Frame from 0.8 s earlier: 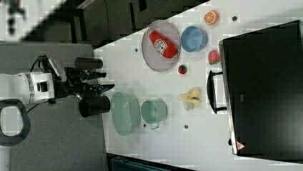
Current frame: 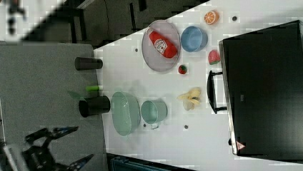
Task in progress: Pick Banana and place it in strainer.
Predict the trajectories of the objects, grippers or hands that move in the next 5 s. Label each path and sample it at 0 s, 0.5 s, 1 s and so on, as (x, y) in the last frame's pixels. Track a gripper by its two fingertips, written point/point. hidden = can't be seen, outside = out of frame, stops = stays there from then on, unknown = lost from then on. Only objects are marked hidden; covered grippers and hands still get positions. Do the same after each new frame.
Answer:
peeled toy banana: (191, 98) (191, 98) (191, 98) (191, 98) (188, 97) (184, 95) (171, 98) (128, 104) (84, 108) (84, 121) (89, 129)
black robot gripper: (79, 128)/(94, 154) (125, 113)/(137, 135) (170, 99)/(178, 117) (181, 94)/(189, 111) (184, 92)/(191, 107) (180, 93)/(186, 103) (168, 98)/(173, 106) (125, 105)/(131, 114) (81, 110)/(88, 119) (81, 122)/(87, 129) (88, 128)/(93, 136)

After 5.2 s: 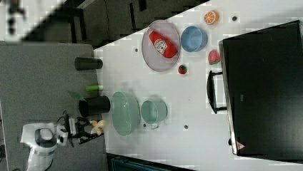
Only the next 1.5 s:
peeled toy banana: (98, 127) (125, 117) stops
black robot gripper: (98, 124)/(103, 133) (103, 108)/(108, 126) (96, 98)/(104, 117) (90, 88)/(99, 108)

